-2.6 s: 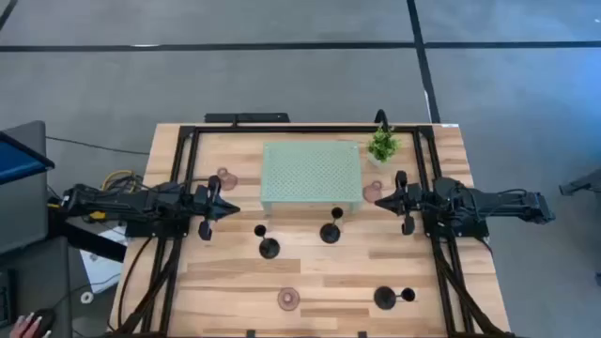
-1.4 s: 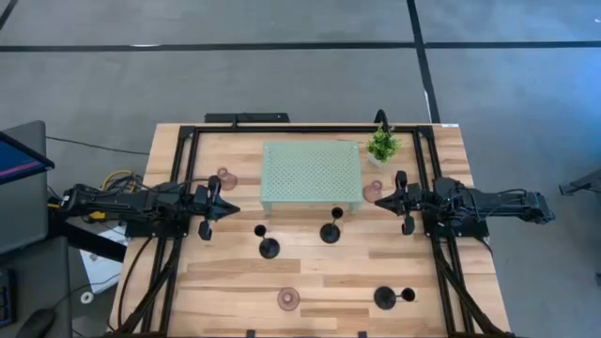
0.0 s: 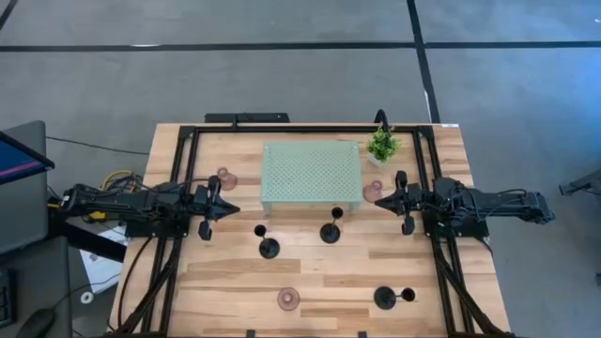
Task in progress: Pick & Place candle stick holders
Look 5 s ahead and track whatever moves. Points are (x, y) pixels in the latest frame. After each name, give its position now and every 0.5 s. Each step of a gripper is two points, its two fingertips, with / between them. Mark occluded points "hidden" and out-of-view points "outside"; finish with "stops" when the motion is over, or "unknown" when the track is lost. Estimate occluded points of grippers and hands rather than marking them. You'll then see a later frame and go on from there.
robot's left gripper: (241, 211)/(241, 211) (241, 210)/(241, 210) (241, 210)/(240, 210) (241, 210)/(240, 210) (241, 210)/(240, 210) (241, 210)/(240, 210) (241, 210)/(240, 210) (240, 210)/(240, 210) (240, 209)/(240, 210) (240, 209)/(240, 209) (237, 195)/(237, 195)

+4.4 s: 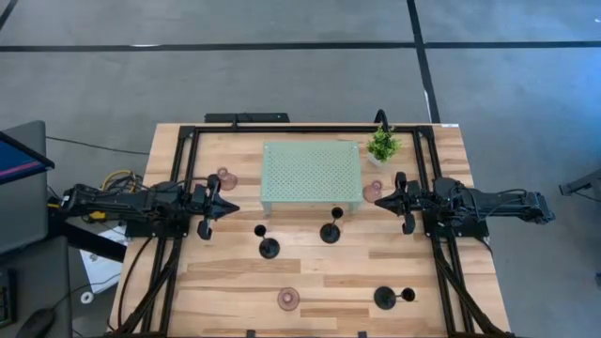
robot's left gripper: (240, 209)/(240, 209) (237, 199)/(237, 199) (234, 182)/(234, 182) (228, 179)/(228, 179) (227, 178)/(227, 178) (241, 200)/(241, 200) (249, 230)/(249, 230) (251, 234)/(251, 234) (251, 235)/(251, 235) (253, 233)/(251, 239) (260, 233)/(257, 245)

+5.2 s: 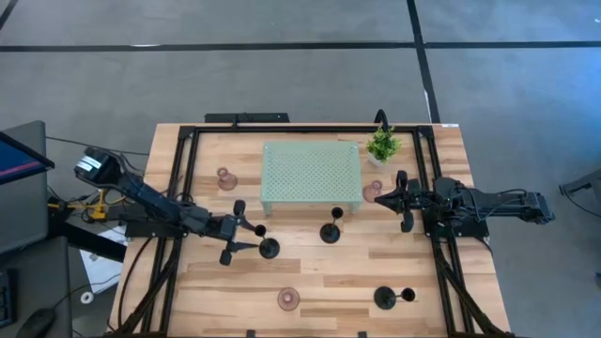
black candlestick holder: (267, 242) (267, 242) (267, 242) (271, 242) (273, 222) (274, 192) (278, 147) (283, 134) stops
robot's left gripper: (264, 234)/(261, 246) (271, 233)/(268, 245) (270, 237)/(269, 241) (274, 237)/(273, 239) (277, 225)/(277, 226) (282, 183)/(282, 184) (281, 133)/(282, 134) (287, 124)/(287, 125) stops

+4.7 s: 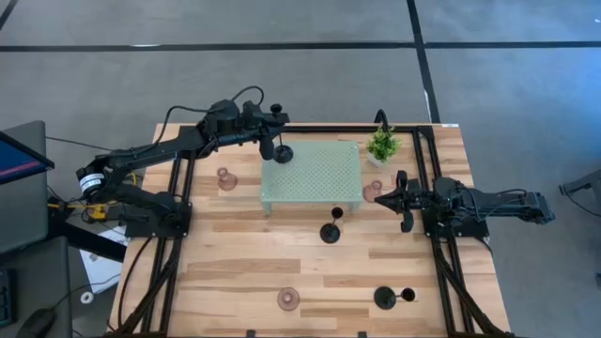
robot's left gripper: (285, 124)/(287, 128) (284, 123)/(288, 131) (273, 121)/(278, 131) (255, 127)/(259, 137) (256, 180)/(256, 180) (249, 219)/(249, 219) stops
robot's right gripper: (374, 199)/(374, 199) (374, 200)/(374, 200) (374, 200)/(374, 200) (374, 200)/(374, 200) (374, 199)/(374, 199) (374, 199)/(374, 199) (381, 224)/(381, 224) (383, 231)/(383, 231) (407, 234)/(407, 234) (414, 244)/(414, 244) (404, 251)/(404, 251)

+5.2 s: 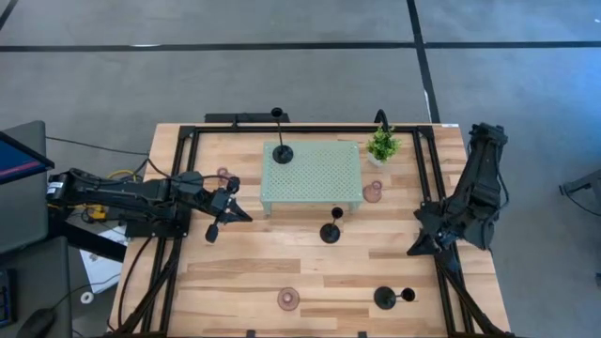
black candlestick holder: (393, 297) (393, 297) (393, 297) (393, 297) (393, 297) (393, 297) (395, 297) (388, 270) (378, 232) (367, 196) (353, 169)
robot's right gripper: (409, 254)/(409, 254) (410, 273)/(410, 273) (407, 281)/(407, 281) (400, 292)/(395, 281) (402, 305)/(393, 289) (396, 298)/(392, 291) (394, 293)/(394, 292) (387, 262)/(387, 262) (375, 220)/(375, 220) (369, 183)/(369, 183) (352, 155)/(352, 155)

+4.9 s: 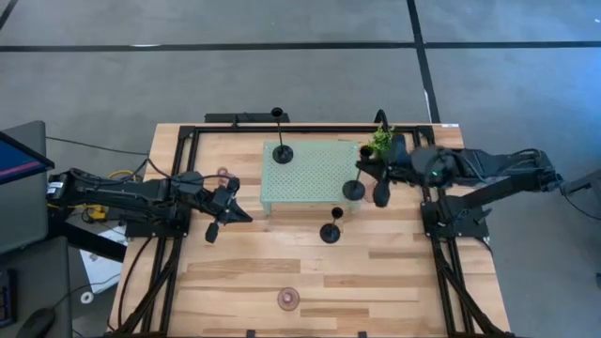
black candlestick holder: (358, 175) (333, 147) (316, 141) stops
robot's right gripper: (357, 163)/(357, 163) (331, 136)/(331, 136) (312, 130)/(312, 130) (309, 128)/(309, 128) (309, 125)/(309, 125) (310, 126)/(310, 126) (310, 129)/(311, 126) (309, 131)/(311, 124) (310, 135)/(314, 122) (324, 137)/(328, 124) (354, 180)/(355, 167)

